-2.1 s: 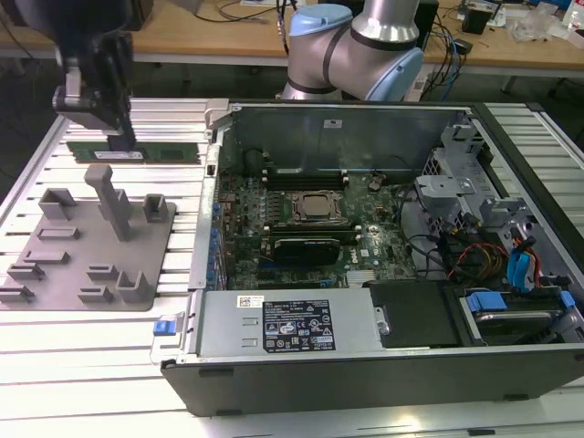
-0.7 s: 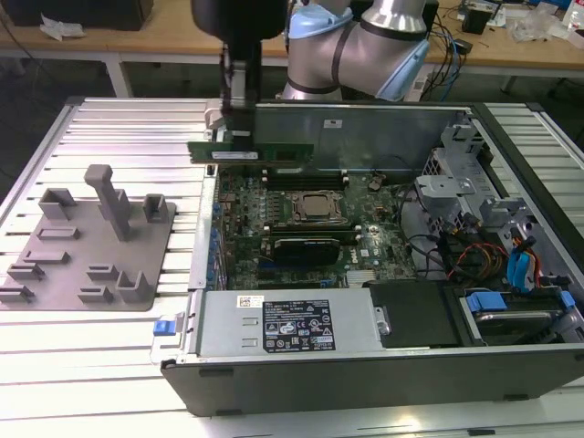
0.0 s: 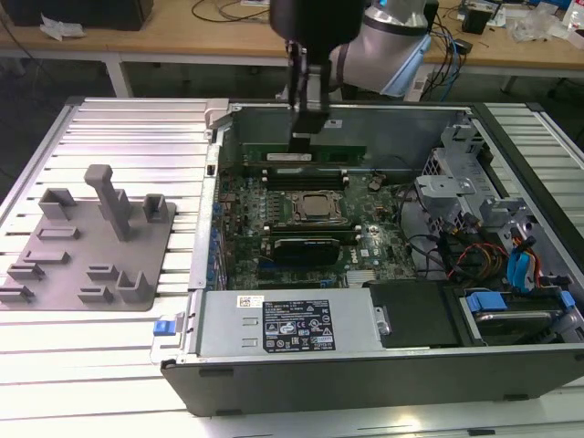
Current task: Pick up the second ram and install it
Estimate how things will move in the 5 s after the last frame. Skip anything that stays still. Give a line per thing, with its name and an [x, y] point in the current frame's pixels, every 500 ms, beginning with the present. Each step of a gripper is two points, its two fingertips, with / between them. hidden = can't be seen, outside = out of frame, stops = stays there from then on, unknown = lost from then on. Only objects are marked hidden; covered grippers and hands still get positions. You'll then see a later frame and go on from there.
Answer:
green RAM stick: [304, 154] [312, 151] [317, 151] [315, 156] [315, 166] [314, 175] [313, 183] [313, 189] [312, 193] [312, 197] [311, 201]
gripper: [298, 167]/[298, 167] [310, 165]/[310, 165] [307, 161]/[307, 161] [305, 166]/[305, 166] [305, 175]/[305, 175] [305, 184]/[305, 184] [304, 193]/[304, 193] [303, 201]/[303, 201] [303, 206]/[303, 206] stops

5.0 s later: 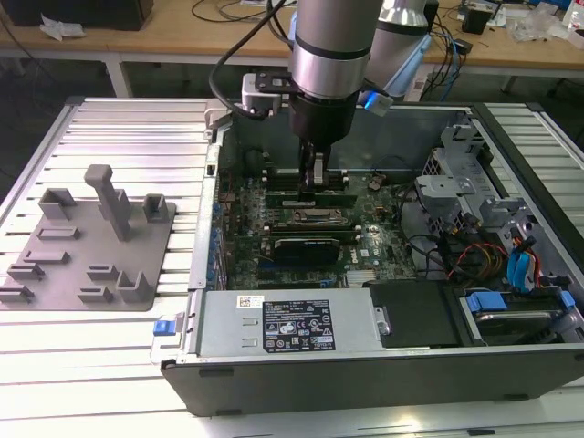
green RAM stick: [311, 201] [311, 202] [311, 203] [312, 205] [313, 208] [313, 211] [314, 214] [315, 217] stops
gripper: [302, 210]/[302, 210] [302, 210]/[302, 210] [302, 211]/[302, 211] [302, 214]/[302, 214] [306, 216]/[306, 216] [306, 218]/[306, 218] [306, 222]/[306, 222] [306, 224]/[306, 224] [306, 228]/[306, 228] stops

